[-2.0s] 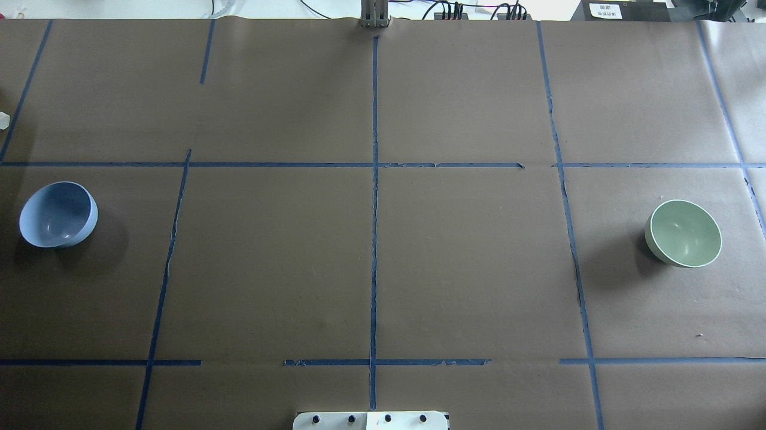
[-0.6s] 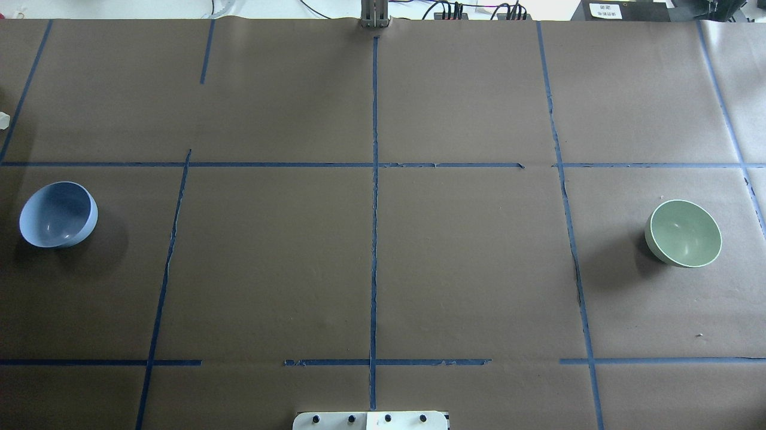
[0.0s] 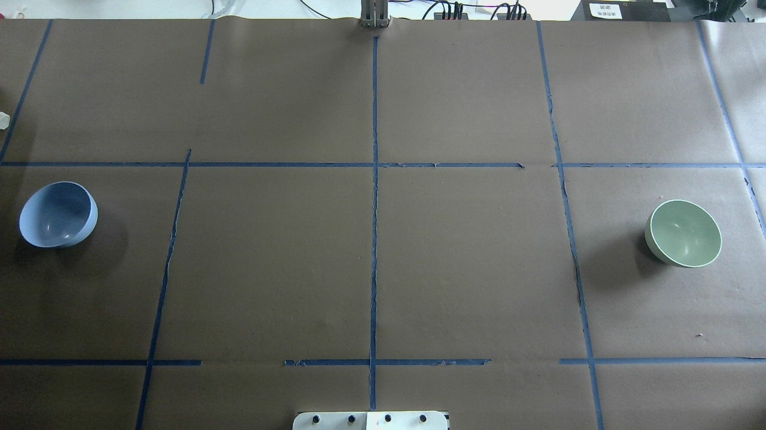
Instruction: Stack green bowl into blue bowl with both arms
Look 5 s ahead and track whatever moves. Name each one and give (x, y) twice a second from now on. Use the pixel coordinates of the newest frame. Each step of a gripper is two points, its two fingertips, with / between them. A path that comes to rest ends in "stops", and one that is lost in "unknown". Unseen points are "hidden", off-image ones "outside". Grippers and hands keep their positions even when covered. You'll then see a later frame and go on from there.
blue bowl: (59, 215) (59, 215) (59, 215) (91, 190) (182, 165) (319, 191) (368, 204) (371, 211) (375, 217) stops
robot's left gripper: outside outside/(38, 216) (23, 218)/(56, 215) (59, 204)/(61, 203) (160, 168)/(162, 167) (313, 207)/(315, 206) (350, 225)/(352, 225) (341, 230)/(350, 226) (274, 219)/(319, 209) (119, 183)/(166, 190) outside

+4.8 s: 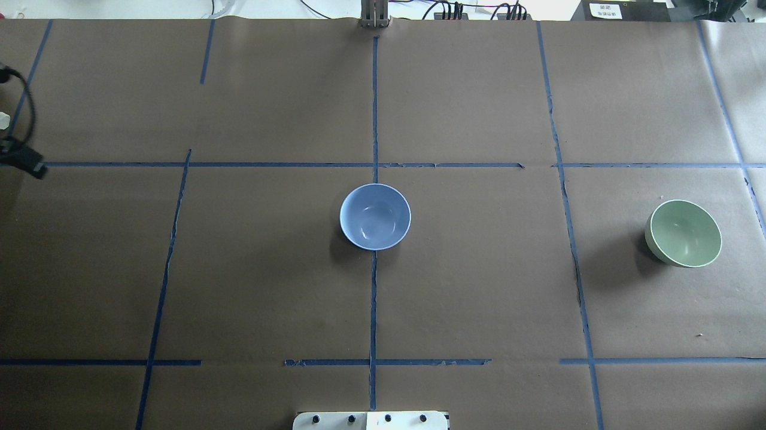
green bowl: (683, 233) (683, 233) (683, 233) (683, 233) (675, 233) (617, 210) (516, 173) (394, 197) (385, 204) (379, 210) (376, 214)
robot's left gripper: (8, 164)/(54, 176) outside outside outside outside outside stops
robot's right gripper: outside outside (734, 221)/outside (699, 243)/(735, 244) (694, 243)/(706, 243) (655, 215)/(656, 216) (532, 183)/(534, 184) (425, 210)/(427, 211) (403, 228)/(405, 229) (402, 225)/(404, 226) (401, 225)/(414, 229)

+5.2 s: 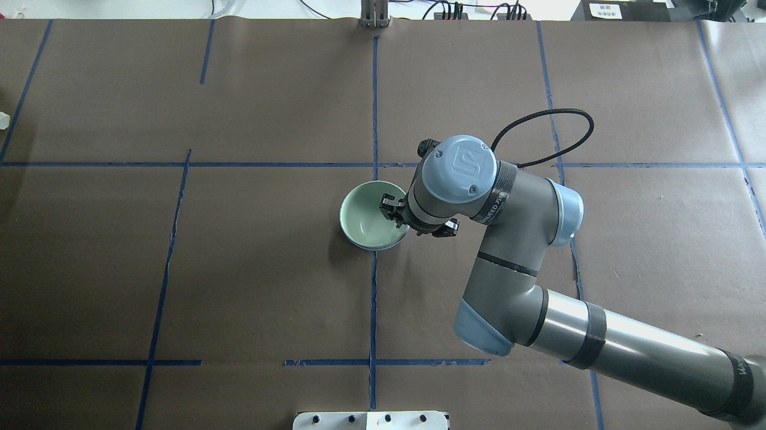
robot's right gripper: (399, 223)/(415, 229) (417, 189)/(455, 201) (552, 131)/(595, 137) (732, 160)/outside outside outside outside outside stops

